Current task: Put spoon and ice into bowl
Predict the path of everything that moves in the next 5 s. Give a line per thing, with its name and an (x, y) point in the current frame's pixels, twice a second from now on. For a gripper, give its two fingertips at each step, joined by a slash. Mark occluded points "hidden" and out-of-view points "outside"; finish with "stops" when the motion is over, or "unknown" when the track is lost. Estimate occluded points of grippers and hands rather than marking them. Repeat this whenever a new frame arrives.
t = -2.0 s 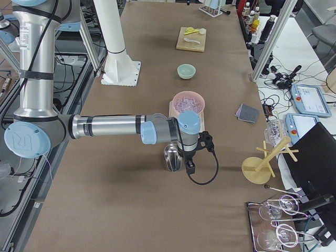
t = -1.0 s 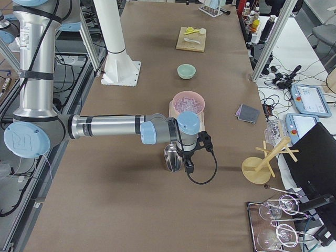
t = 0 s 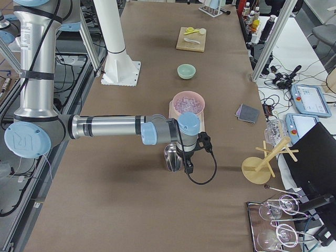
left gripper: (187, 173)/(192, 172) (187, 170)/(192, 169) (187, 165)/(192, 164) (190, 142)/(194, 141) (193, 119)/(197, 118) (194, 110)/(197, 109) (192, 107)/(195, 106) (191, 107)/(195, 106) (190, 107)/(194, 106) stops
right gripper: outside outside outside (192, 12)/(192, 13) (195, 22)/(195, 23) (195, 31)/(195, 32) (194, 38)/(194, 40) (194, 39)/(194, 42) (194, 41)/(194, 43) stops

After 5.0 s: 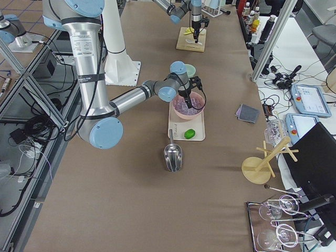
white spoon: (193, 41) (193, 41) (193, 41) (194, 44) (194, 47) (193, 55) (191, 63) (191, 69) (191, 73) hidden hidden
clear ice cube: (188, 107) (188, 107) (188, 107) (190, 96) (190, 86) (187, 80) (184, 74) (184, 73) (184, 72) hidden hidden
left gripper: (188, 109)/(192, 108) (187, 108)/(191, 107) (186, 108)/(190, 107) (188, 96)/(191, 95) (189, 86)/(192, 85) (186, 80)/(189, 79) (183, 74)/(186, 73) (182, 71)/(185, 71) (182, 70)/(185, 70) (187, 76)/(190, 75) (192, 81)/(196, 81)
right gripper: (196, 42)/(196, 43) (196, 42)/(196, 43) (196, 42)/(196, 43) (197, 43)/(197, 45) (198, 47)/(198, 48) (196, 55)/(196, 56) (194, 63)/(194, 64) (196, 55)/(196, 57) (197, 48)/(197, 50) (198, 43)/(198, 45) (199, 38)/(199, 39)

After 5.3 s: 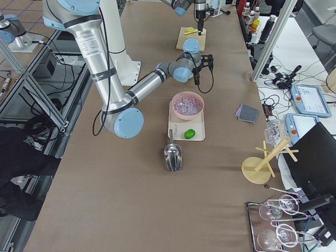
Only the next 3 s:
left gripper: (195, 85)/(199, 85) (199, 120)/(204, 119) (203, 155)/(208, 153) (206, 186)/(212, 184) (205, 190)/(211, 188) (204, 193)/(210, 192) (202, 194)/(208, 193)

